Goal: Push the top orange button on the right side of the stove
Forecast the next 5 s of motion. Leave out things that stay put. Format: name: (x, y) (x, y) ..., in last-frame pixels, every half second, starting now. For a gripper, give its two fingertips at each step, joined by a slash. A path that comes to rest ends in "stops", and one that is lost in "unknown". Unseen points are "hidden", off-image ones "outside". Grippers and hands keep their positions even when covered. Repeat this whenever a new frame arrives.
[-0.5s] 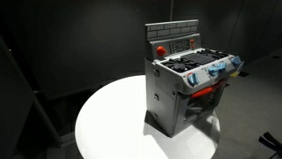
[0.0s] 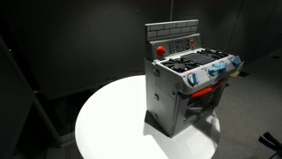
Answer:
black robot gripper: outside outside outside (234, 39)/(243, 35) (220, 40)/(230, 36) (213, 40)/(224, 36) (208, 42)/(220, 38) (202, 42)/(214, 38) (197, 42)/(209, 39) (193, 42)/(205, 39) (195, 43)/(207, 40)

